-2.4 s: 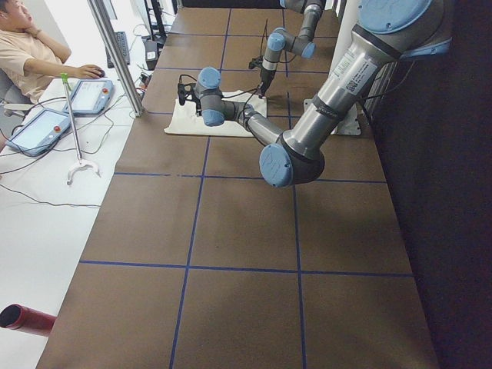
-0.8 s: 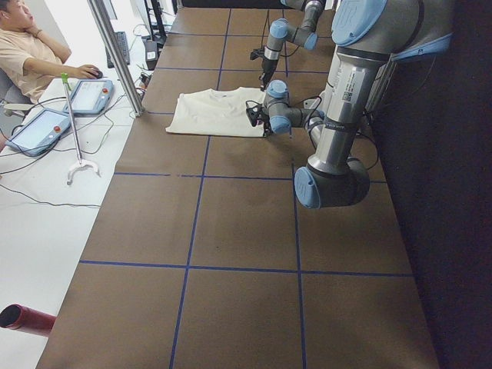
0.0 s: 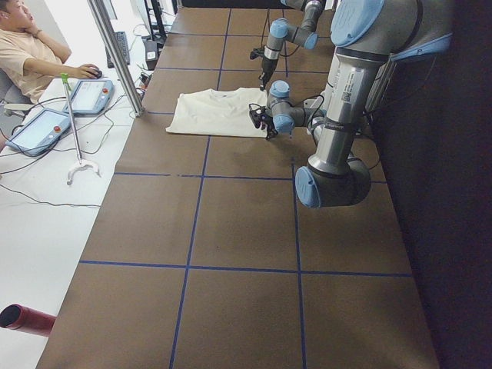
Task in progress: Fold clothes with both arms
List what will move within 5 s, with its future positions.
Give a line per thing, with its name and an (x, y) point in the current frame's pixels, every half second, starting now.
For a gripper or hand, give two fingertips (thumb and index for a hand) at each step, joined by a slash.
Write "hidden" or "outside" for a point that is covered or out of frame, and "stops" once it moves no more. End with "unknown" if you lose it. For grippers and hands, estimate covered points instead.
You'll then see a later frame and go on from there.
cream shirt: (218, 114) (223, 113) (228, 111) (232, 110) (227, 111) (220, 112) (217, 111) (216, 110) stops
robot's left gripper: (267, 138)/(263, 129) (266, 134)/(265, 132) (267, 127)/(267, 126) (274, 107)/(273, 106) (255, 100)/(255, 100) (223, 107)/(223, 107) (205, 112)/(205, 111) (196, 112)/(194, 104) (207, 119)/(207, 119) (220, 110)/(220, 110) (231, 116)/(231, 116)
robot's right gripper: (262, 91)/(262, 91) (262, 91)/(262, 91) (263, 91)/(263, 91) (278, 85)/(278, 84) (255, 76)/(256, 76) (226, 79)/(226, 79) (214, 86)/(214, 86) (210, 88)/(210, 88) (209, 88)/(209, 88) (203, 84)/(205, 82) (198, 76)/(206, 72)

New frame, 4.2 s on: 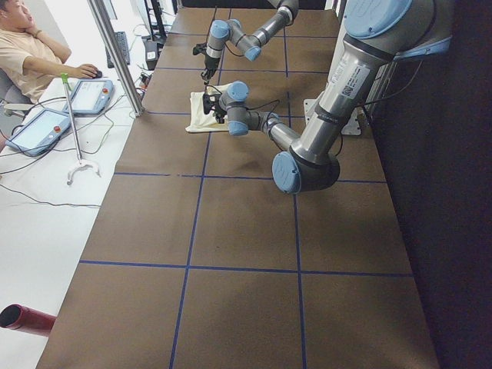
human hand on the right: (93, 72)/(99, 73) (93, 72)/(100, 73) (94, 72)/(100, 73) (94, 72)/(101, 73) (94, 72)/(100, 74) (93, 72)/(100, 73) (93, 71)/(99, 73) (91, 71)/(97, 72) (78, 60)/(82, 59) (49, 36)/(49, 32) (20, 12)/(16, 4)
human hand on the left: (26, 29)/(18, 30) (26, 29)/(18, 30) (26, 29)/(18, 30) (26, 29)/(18, 30) (26, 29)/(18, 30) (26, 29)/(18, 30) (26, 28)/(18, 29) (26, 28)/(18, 29) (26, 27)/(18, 26) (25, 23)/(18, 17) (24, 19)/(18, 9)
robot's left gripper: (213, 116)/(213, 116) (226, 111)/(226, 111) (231, 121)/(231, 121) (225, 126)/(225, 126) (222, 135)/(222, 135) (210, 160)/(210, 160) (182, 193)/(182, 193) (208, 249)/(211, 240) (224, 259)/(230, 232) stops
robot's right gripper: (207, 86)/(207, 86) (200, 81)/(205, 78) (197, 74)/(207, 69) (199, 72)/(208, 67) (203, 66)/(212, 61) (208, 39)/(213, 34) (213, 5)/outside outside outside stops

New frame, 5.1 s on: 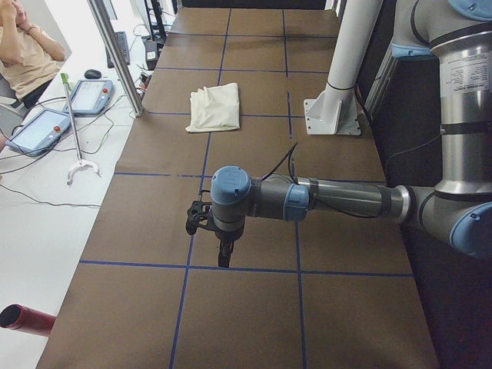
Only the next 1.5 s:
human hand on the right: (16, 9)/(12, 1) (38, 25)/(38, 18) (60, 40)/(64, 35) (78, 53)/(85, 49)
human hand on the left: (24, 18)/(18, 8) (24, 20)/(18, 14) (25, 21)/(17, 20) (25, 22)/(16, 25)

